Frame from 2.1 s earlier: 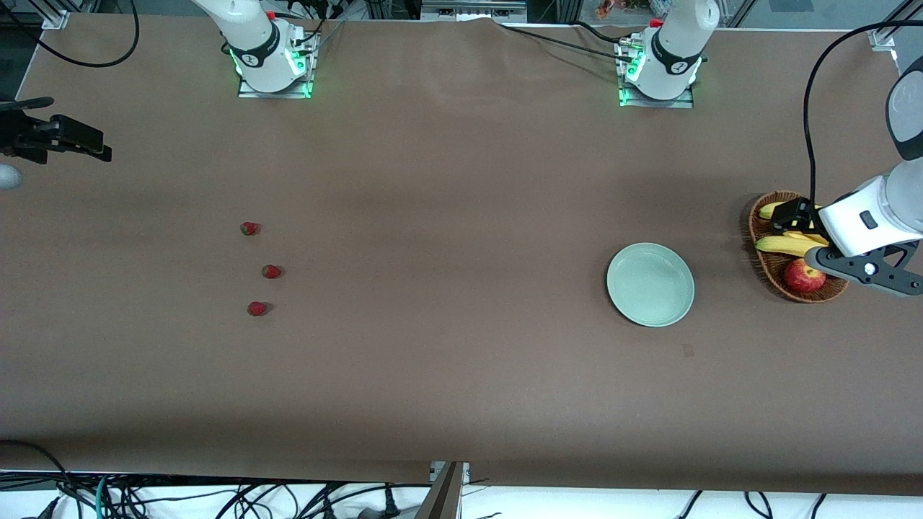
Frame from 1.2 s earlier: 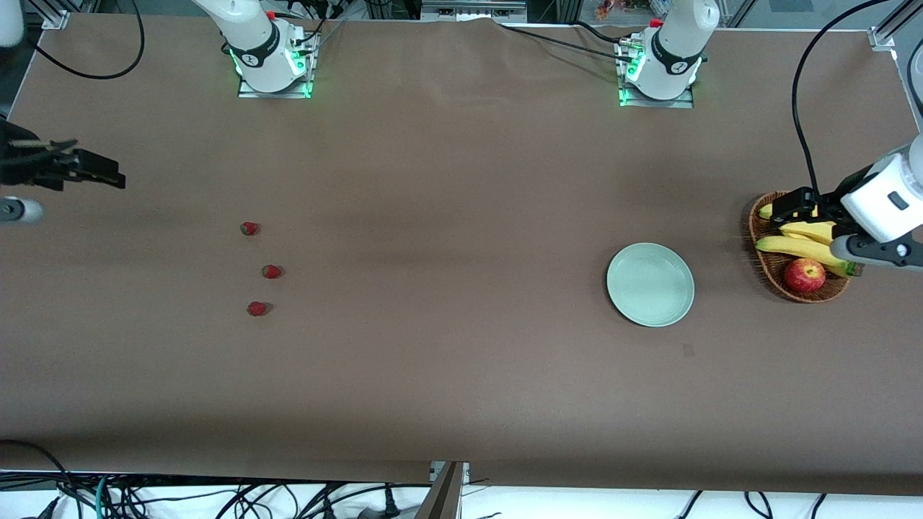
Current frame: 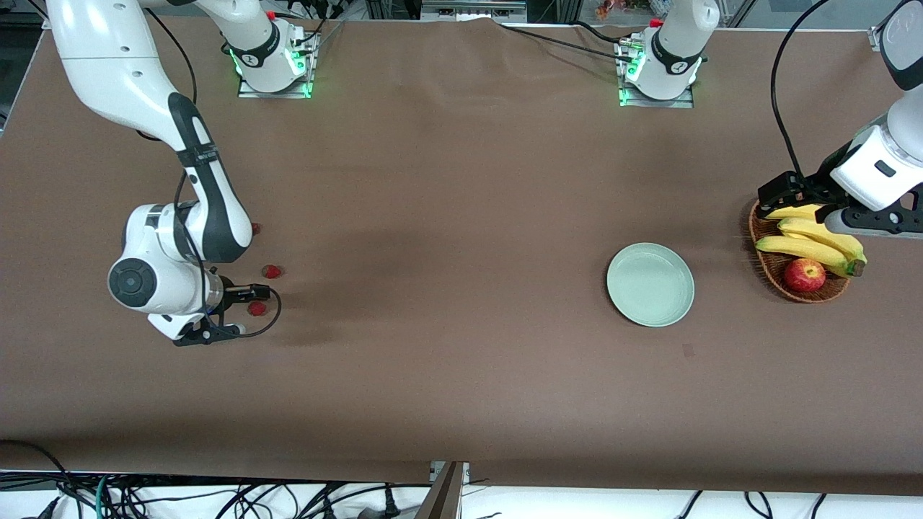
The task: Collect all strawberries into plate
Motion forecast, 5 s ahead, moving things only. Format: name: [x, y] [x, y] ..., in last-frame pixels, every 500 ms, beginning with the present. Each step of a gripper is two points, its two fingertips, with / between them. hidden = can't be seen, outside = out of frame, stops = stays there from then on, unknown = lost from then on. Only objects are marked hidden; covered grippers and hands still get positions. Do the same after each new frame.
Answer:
red strawberry: [257, 308] [257, 308] [257, 308] [283, 308] [365, 294] [462, 270] [503, 263] [528, 259] [528, 259] [528, 259] hidden
robot's left gripper: [759, 213]/[813, 217] [758, 212]/[813, 216] [758, 211]/[813, 215] [758, 211]/[812, 215] [758, 211]/[812, 215] [758, 211]/[812, 215] [758, 211]/[812, 215] [754, 206]/[807, 210] [654, 211]/[701, 222] [563, 245]/[603, 255] [515, 250]/[550, 261]
robot's right gripper: [224, 302]/[263, 297] [229, 309]/[267, 304] [244, 311]/[265, 308] [266, 313]/[281, 310] [356, 296]/[371, 296] [465, 267]/[479, 270] [520, 255]/[534, 258] [491, 278]/[526, 286] [370, 308]/[411, 305] [270, 295]/[308, 284] [253, 280]/[289, 269]

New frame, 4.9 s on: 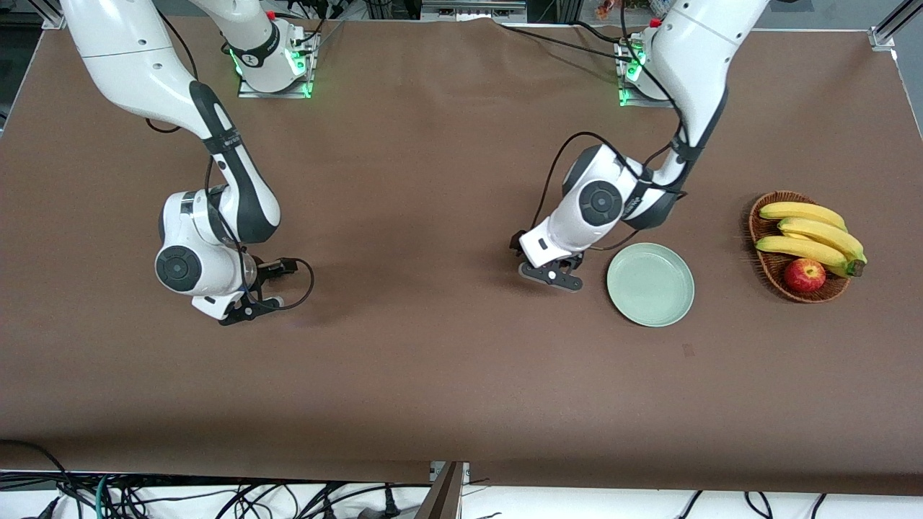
red strawberry: hidden hidden [271, 271] [331, 271] [449, 274] [524, 270] [528, 270] [528, 270] hidden hidden hidden
robot's left gripper: [518, 252]/[554, 263] [515, 248]/[540, 257] [533, 251]/[545, 255] [634, 258]/[647, 265] [662, 276]/[671, 285] [654, 274]/[676, 296] [637, 256]/[671, 281] [553, 258]/[590, 272] [515, 267]/[548, 281] [520, 271]/[534, 276] [573, 264]/[586, 269]
robot's right gripper: [253, 281]/[289, 270] [259, 274]/[288, 266] [269, 271]/[282, 268] [318, 272]/[330, 270] [443, 274]/[456, 276] [519, 270]/[531, 271] [486, 281]/[520, 288] [360, 293]/[402, 292] [243, 259]/[283, 254] [238, 233]/[274, 230] [228, 224]/[263, 221]

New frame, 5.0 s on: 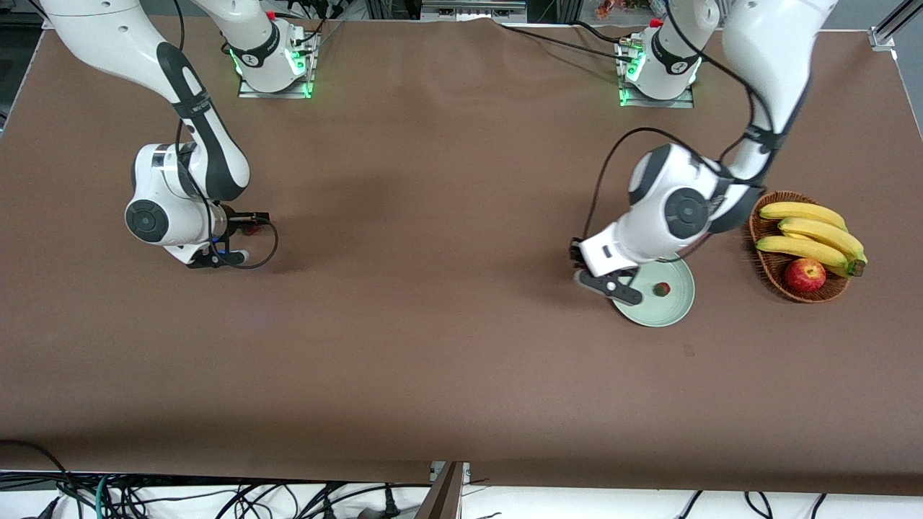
red strawberry: [249, 228] [249, 228] [248, 235] [334, 258] [437, 275] [506, 294] [506, 303] stops
robot's left gripper: [577, 264]/[589, 269] [640, 274]/[651, 283] [642, 277]/[661, 295] [687, 251]/[724, 281] [734, 229]/[781, 254] [743, 230]/[794, 247] [738, 222]/[792, 238] [694, 225]/[745, 236] [603, 266]/[645, 277] [516, 290]/[553, 296] [491, 299]/[524, 306]
robot's right gripper: [228, 224]/[263, 221] [239, 224]/[256, 223] [243, 229]/[254, 228] [331, 253]/[343, 254] [485, 271]/[495, 276] [516, 270]/[540, 279] [441, 285]/[479, 296] [257, 280]/[303, 274] [123, 226]/[176, 217] [59, 174]/[119, 169] [58, 165]/[118, 161]

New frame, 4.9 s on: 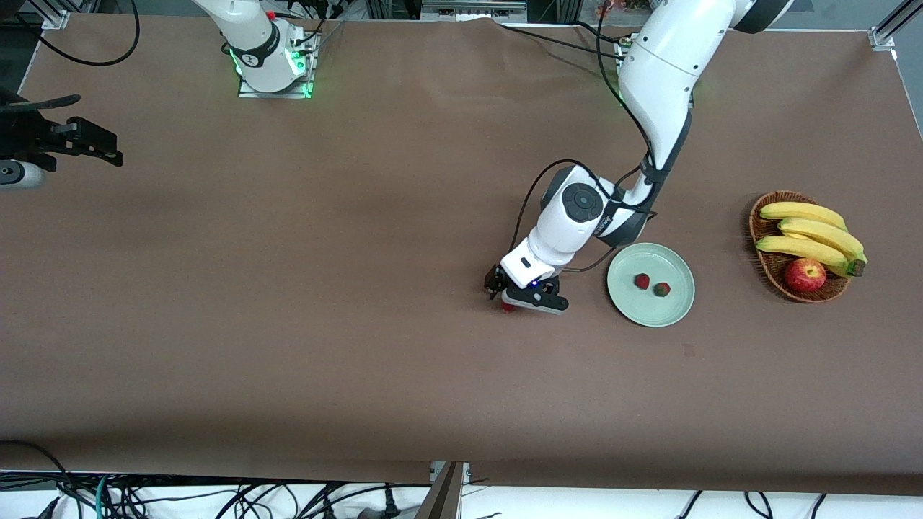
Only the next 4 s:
red strawberry: [506, 304] [506, 304] [506, 304] [507, 306] hidden hidden hidden hidden [625, 297]
robot's left gripper: [492, 296]/[527, 304] [501, 306]/[514, 309] [498, 304]/[513, 308] [498, 303]/[511, 306] [515, 308]/[527, 311] [605, 294]/[618, 300] [638, 288]/[650, 294] [634, 286]/[665, 304] [670, 252]/[714, 271]

